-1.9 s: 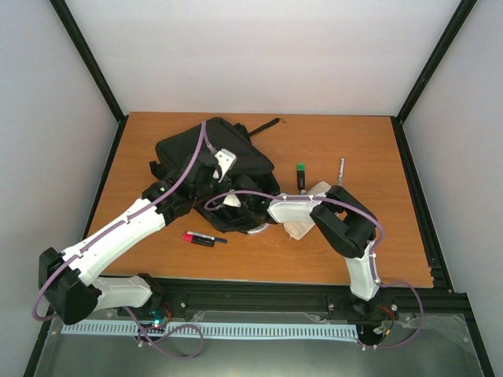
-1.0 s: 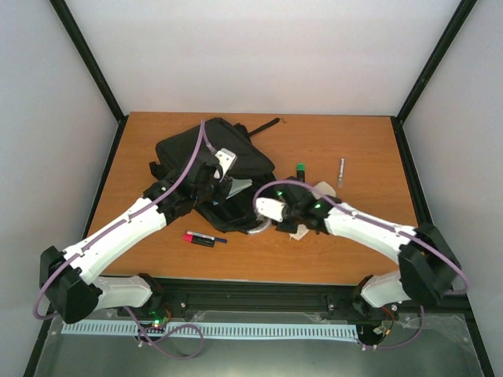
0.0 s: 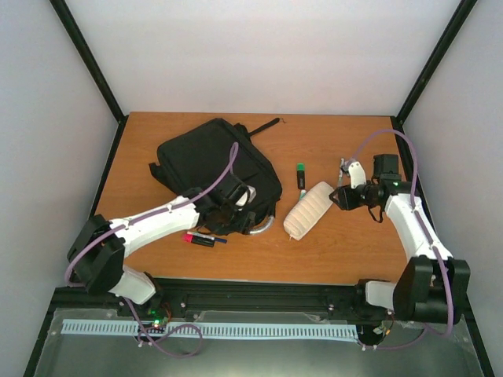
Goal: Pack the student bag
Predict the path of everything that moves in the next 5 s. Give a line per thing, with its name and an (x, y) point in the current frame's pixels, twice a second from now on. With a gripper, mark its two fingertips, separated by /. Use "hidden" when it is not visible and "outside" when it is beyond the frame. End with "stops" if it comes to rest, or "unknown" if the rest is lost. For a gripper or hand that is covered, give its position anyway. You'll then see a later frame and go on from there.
beige quilted pencil case: (309, 210) (309, 210) (310, 210) (310, 198) (309, 178) (307, 157) (318, 167) (321, 170) stops
robot's left gripper: (237, 218)/(253, 225) (277, 203)/(293, 207) (296, 218)/(301, 220) (293, 201)/(293, 201) (291, 177)/(291, 177) (297, 177)/(299, 177) (249, 185)/(270, 194) (228, 201)/(246, 218) (220, 210)/(234, 226) (226, 216)/(230, 222) (226, 204)/(226, 204)
robot's right gripper: (331, 197)/(341, 194) (329, 198)/(339, 196) (330, 197)/(340, 195) (331, 192)/(345, 189) (320, 181)/(328, 180) (311, 172)/(314, 172) (321, 187)/(324, 186) stops

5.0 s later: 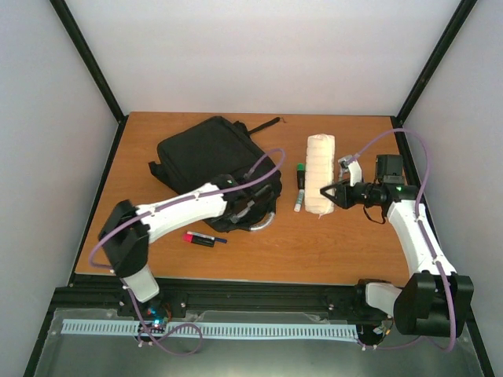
beige quilted pencil case: (320, 174) (296, 188) (275, 202) (267, 201) (263, 187) (262, 200) (261, 204) (260, 204) (256, 197) (239, 196) (237, 191)
robot's left gripper: (226, 201)/(226, 201) (225, 182)/(225, 182) (218, 177)/(218, 177) stops
robot's right gripper: (322, 191)/(324, 190) (300, 202)/(302, 202) (278, 230)/(280, 230) (272, 208)/(274, 208) (265, 191)/(271, 189) (269, 210)/(280, 203) (268, 224)/(283, 215) (272, 235)/(281, 230) (266, 212)/(266, 212) (250, 215)/(251, 214) (249, 212)/(255, 206)

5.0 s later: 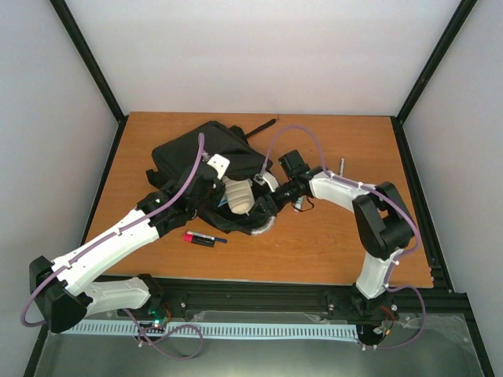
black backpack: (215, 176) (215, 176) (215, 176) (215, 176) (215, 176) (218, 175) (220, 174) (220, 174) (220, 173) stops
robot's left gripper: (215, 177)/(215, 177) (215, 177)/(215, 177) (214, 176)/(214, 176) (214, 176)/(214, 176) (214, 176)/(214, 176) (228, 187)/(228, 187) (238, 196)/(240, 197) (189, 199)/(220, 202) (177, 228)/(205, 223) (196, 219)/(220, 218) (201, 209)/(228, 210)
robot's right gripper: (250, 213)/(257, 207) (261, 237)/(268, 214) (254, 231)/(255, 217) (239, 206)/(241, 195) (243, 223)/(247, 193) (274, 226)/(286, 198) (286, 202)/(299, 185) (267, 203)/(275, 191) (252, 216)/(258, 201) (255, 209)/(263, 196) (261, 209)/(269, 196)

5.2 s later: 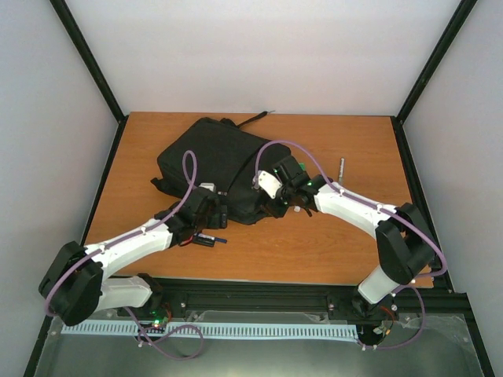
robot's left gripper: (201, 211)/(225, 212) (207, 215)/(225, 216) (210, 214)/(228, 216) (216, 211)/(228, 213) (219, 213)/(228, 214) (220, 212)/(224, 213) (219, 215)/(220, 215) (219, 219)/(219, 219) (239, 224)/(239, 224) (256, 222)/(256, 222) (263, 218)/(270, 219)
robot's right gripper: (261, 208)/(269, 195) (262, 207)/(270, 195) (263, 208)/(270, 196) (264, 206)/(271, 195) (264, 206)/(271, 195) (265, 206)/(272, 195) (265, 207)/(272, 196) (264, 213)/(270, 204) (263, 218)/(268, 211) (268, 213)/(273, 206) (287, 194)/(294, 187)

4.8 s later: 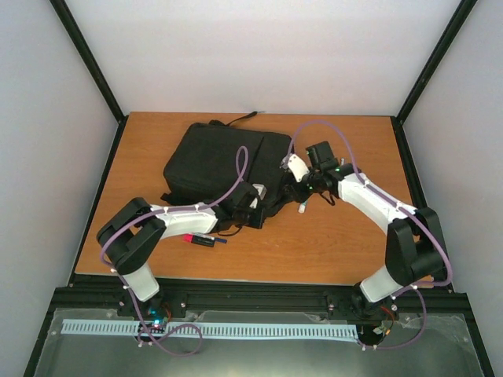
white glue stick: (304, 203) hidden hidden (301, 185) stops
robot's left gripper: (266, 217)/(266, 217) (242, 207)/(267, 212) (201, 184)/(232, 186) (169, 172)/(203, 170) (157, 181)/(191, 179) (158, 181)/(192, 179) (160, 182)/(194, 181) (162, 182)/(195, 181) (191, 200)/(216, 191) (207, 208)/(232, 196) (206, 210)/(231, 199)
robot's right gripper: (283, 193)/(290, 186) (289, 200)/(296, 193) (274, 221)/(279, 212) (265, 225)/(269, 216) (264, 225)/(269, 216) (264, 224)/(269, 216) (266, 221)/(270, 215) (267, 217)/(267, 216) (269, 219)/(269, 219) (265, 222)/(270, 215) (264, 218)/(267, 213)

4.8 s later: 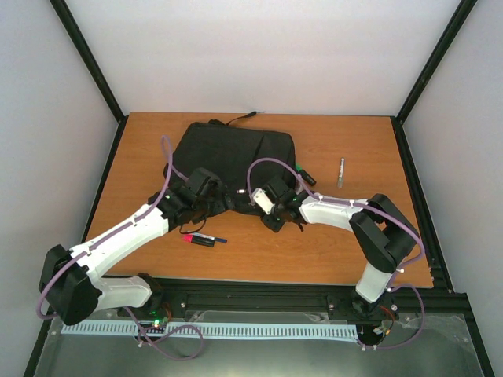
robot's left gripper: (206, 209)/(231, 198) (207, 210)/(232, 199) (219, 213)/(239, 203) (226, 213)/(246, 202) (224, 216)/(244, 205) (223, 218)/(243, 207) (232, 215)/(249, 205) (240, 208)/(249, 202) (246, 199)/(246, 199) stops
robot's right gripper: (264, 221)/(269, 214) (265, 214)/(265, 214) (264, 214)/(264, 214) (261, 218)/(265, 213) (260, 214)/(262, 211) (260, 212)/(260, 212) (260, 213)/(260, 213) (259, 216)/(261, 214) (259, 213)/(265, 207) (262, 207)/(268, 201) (262, 206)/(266, 202)

